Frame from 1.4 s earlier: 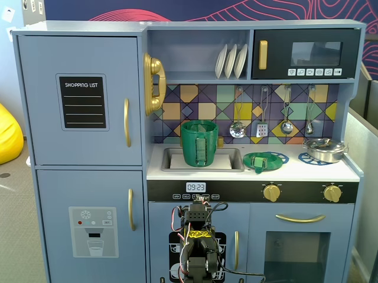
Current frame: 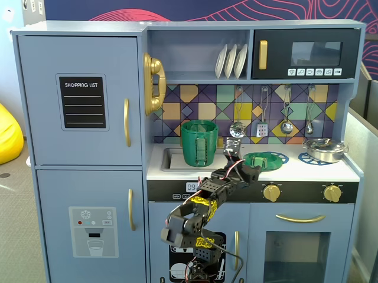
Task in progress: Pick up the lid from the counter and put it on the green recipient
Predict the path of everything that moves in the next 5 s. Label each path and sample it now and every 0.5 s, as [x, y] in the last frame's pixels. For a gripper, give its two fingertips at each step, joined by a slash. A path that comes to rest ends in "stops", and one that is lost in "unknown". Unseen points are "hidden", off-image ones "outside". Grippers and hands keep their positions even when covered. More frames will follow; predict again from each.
green round lid: [263, 162] [258, 153] [254, 144] [249, 135] [222, 125] [201, 117] [200, 122] [200, 125] stops
black robot gripper: [241, 166]/[260, 169] [242, 155]/[258, 158] [243, 145]/[256, 147] [244, 135]/[254, 137] [218, 126]/[228, 126] [197, 119]/[207, 119] [197, 123]/[208, 123] [196, 125]/[212, 124] [194, 138]/[216, 138] [194, 178]/[210, 180] [197, 208]/[203, 208]

